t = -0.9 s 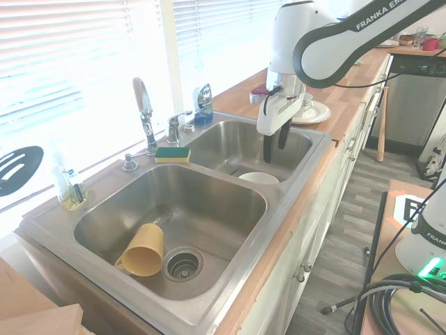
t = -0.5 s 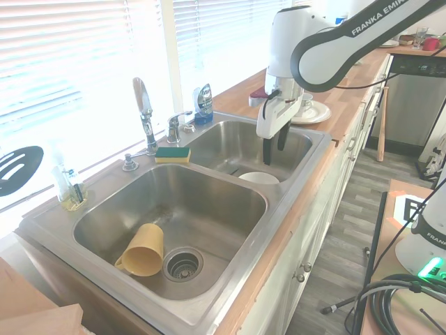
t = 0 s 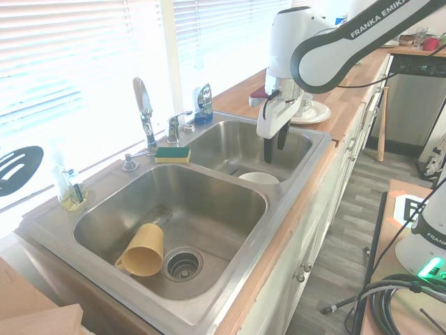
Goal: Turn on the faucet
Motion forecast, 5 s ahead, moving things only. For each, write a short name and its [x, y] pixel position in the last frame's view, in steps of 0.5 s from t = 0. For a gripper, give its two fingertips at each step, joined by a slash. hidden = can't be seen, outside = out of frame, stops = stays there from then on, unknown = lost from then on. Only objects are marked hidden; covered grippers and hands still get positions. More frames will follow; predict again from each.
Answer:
chrome faucet handle: [178, 117] [178, 117] [178, 117] [178, 117] [178, 117] [175, 116] [172, 114] stops
gripper: [281, 149]/[269, 163] [278, 151]/[272, 159] [276, 151]/[274, 153] [256, 140]/[254, 142] [210, 127]/[210, 127] [192, 123]/[192, 123] [184, 119]/[184, 119] [172, 109]/[172, 109] [176, 112]/[176, 112] [202, 134]/[202, 134] [227, 137]/[227, 137]

